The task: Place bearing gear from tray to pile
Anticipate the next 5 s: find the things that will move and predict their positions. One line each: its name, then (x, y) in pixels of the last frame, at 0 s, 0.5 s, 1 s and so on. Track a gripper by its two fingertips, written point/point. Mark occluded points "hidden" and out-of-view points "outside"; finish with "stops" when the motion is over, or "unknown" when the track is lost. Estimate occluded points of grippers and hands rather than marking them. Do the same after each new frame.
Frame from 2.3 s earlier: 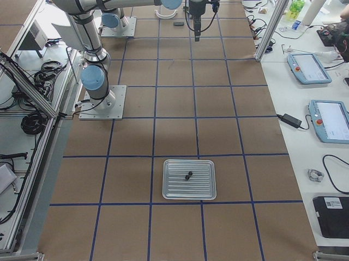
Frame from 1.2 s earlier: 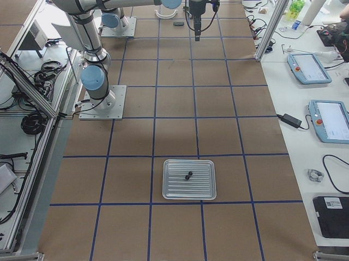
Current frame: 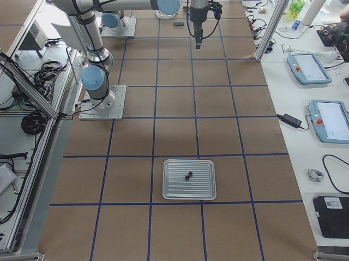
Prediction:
robot's right gripper: (196, 39)/(198, 49) (197, 52)/(200, 64) (194, 72)/(196, 85) (194, 101)/(194, 117) (193, 140)/(194, 158) (193, 162)/(197, 180) (191, 164)/(198, 180) (191, 166)/(198, 181) (190, 168)/(194, 179) (189, 169)/(193, 178) (189, 172)/(191, 176)

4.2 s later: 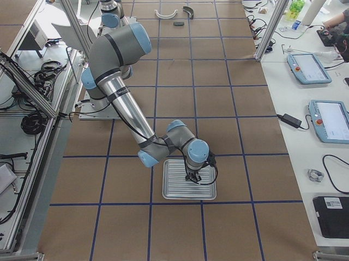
small black bearing gear: hidden hidden hidden hidden hidden (200, 104) (194, 81) (188, 59) (182, 53) (178, 52) (177, 53)
robot's right gripper: (189, 168)/(193, 178) (189, 171)/(192, 177) (190, 172)/(191, 176) (194, 161)/(196, 165) (199, 131)/(200, 135) (198, 101)/(199, 104) (195, 74)/(195, 76) (188, 58)/(188, 61) (180, 50)/(180, 53) (177, 51)/(177, 53) (178, 49)/(178, 55)

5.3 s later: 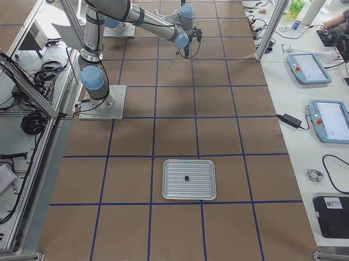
small black bearing gear: (177, 53) (177, 53) hidden hidden hidden (177, 53) (182, 46) (189, 33) (187, 27) (184, 21) (182, 17)
robot's left gripper: (183, 1)/(182, 8) (180, 25)/(180, 32) (180, 38)/(180, 45) (179, 46)/(179, 53) (178, 50)/(178, 57) (177, 53)/(177, 57) (180, 51)/(180, 53) (189, 35)/(188, 37) (190, 20)/(190, 22) (186, 15)/(185, 17) (180, 17)/(179, 18)
robot's right gripper: (184, 49)/(185, 59) (193, 57)/(195, 67) (196, 72)/(198, 84) (195, 99)/(196, 111) (185, 127)/(186, 142) (185, 153)/(188, 170) (186, 170)/(189, 187) (186, 169)/(189, 186) (186, 170)/(189, 183) (186, 172)/(188, 183) (186, 173)/(188, 182)

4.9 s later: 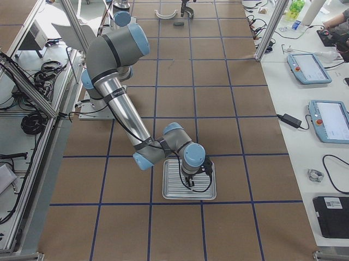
small black bearing gear: hidden hidden hidden hidden hidden (196, 129) (198, 96) (193, 70) (184, 55) (182, 53) (180, 53)
robot's left gripper: (181, 16)/(180, 18) (179, 15)/(178, 19) (185, 10)/(184, 16) outside/(190, 6) outside outside stops
robot's right gripper: (186, 173)/(188, 182) (186, 175)/(188, 182) (186, 177)/(187, 181) (187, 174)/(188, 178) (189, 154)/(190, 158) (195, 127)/(196, 131) (199, 93)/(198, 96) (191, 66)/(191, 68) (181, 51)/(180, 53) (178, 50)/(177, 52) (181, 50)/(179, 55)

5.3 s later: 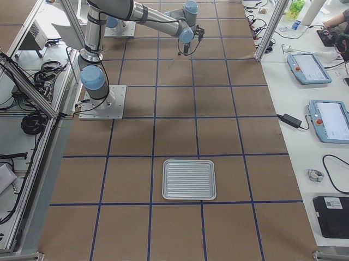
robot's left gripper: outside/(180, 0) (178, 15)/(177, 22) (179, 35)/(178, 42) (180, 44)/(180, 52) (180, 48)/(180, 56) (180, 51)/(179, 56) (180, 53)/(180, 55) (188, 40)/(188, 42) (189, 23)/(189, 25) (184, 14)/(184, 15) (180, 14)/(180, 15)
robot's right gripper: (189, 48)/(186, 56) (201, 52)/(200, 63) (195, 40)/(194, 51) (187, 30)/(188, 40) (185, 32)/(188, 42) (184, 32)/(188, 42) (184, 31)/(187, 41) (184, 31)/(186, 42) (182, 33)/(183, 43) stops

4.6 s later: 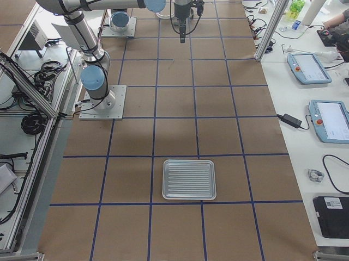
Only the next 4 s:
robot's left gripper: (183, 13)/(182, 14) (180, 15)/(179, 16) (180, 16)/(178, 18) (183, 8)/(180, 14) outside/(188, 2) outside stops

